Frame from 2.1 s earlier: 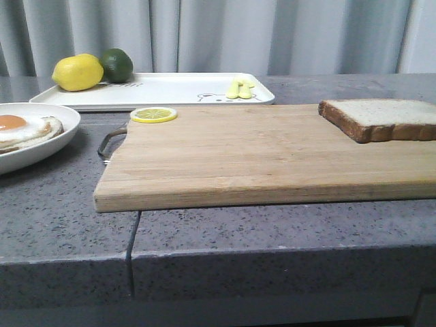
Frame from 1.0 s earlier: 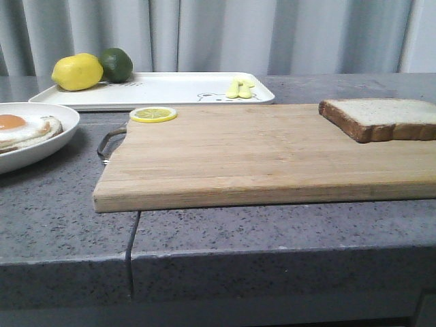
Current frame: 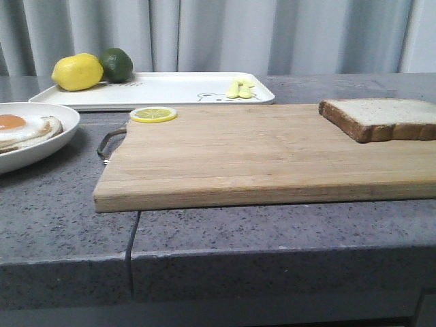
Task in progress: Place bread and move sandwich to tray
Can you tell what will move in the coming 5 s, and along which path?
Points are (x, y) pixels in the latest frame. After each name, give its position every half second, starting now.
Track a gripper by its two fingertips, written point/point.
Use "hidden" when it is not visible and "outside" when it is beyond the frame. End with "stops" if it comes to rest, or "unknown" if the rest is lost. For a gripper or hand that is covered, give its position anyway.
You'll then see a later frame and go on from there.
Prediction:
white bread slice: (383, 119) (383, 119) (383, 119) (383, 119) (381, 119) (358, 98) (212, 60) (71, 62) (12, 84) (11, 113) (11, 114)
robot's right gripper: outside outside outside outside (424, 120)/outside (417, 101)/(424, 108) (270, 35)/(275, 44) (105, 36)/(112, 47) (32, 75)/(41, 85) (27, 78)/(54, 102) outside

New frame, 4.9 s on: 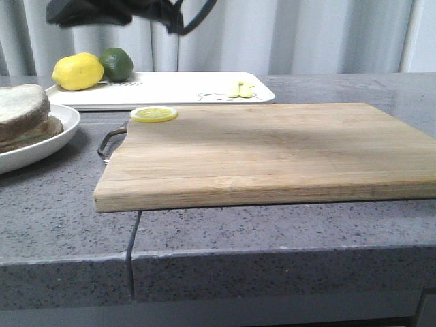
white bread slice: (11, 114) (11, 114) (11, 114) (11, 114) (10, 114) (17, 106) (58, 46) (142, 33) (162, 65) (158, 73) (153, 74)
round white plate: (14, 137) (14, 137) (14, 137) (14, 137) (12, 137) (18, 132) (57, 67) (135, 48) (155, 77) (150, 85) (144, 87)
robot's left gripper: outside outside outside outside outside outside outside (91, 42)/(92, 42) (111, 81)/(112, 80) (93, 90)/(102, 84) (83, 43)/(84, 42)
robot's right gripper: (49, 17)/(60, 23) outside outside outside outside outside outside outside outside outside outside

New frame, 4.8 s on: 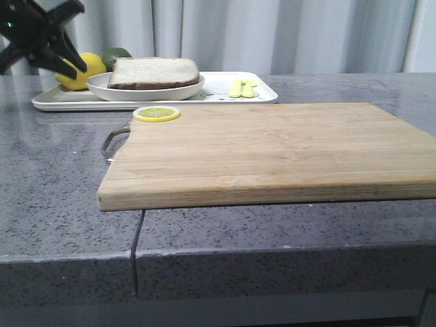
robot's left gripper: (83, 77)/(90, 71) outside outside outside outside outside outside outside outside stops

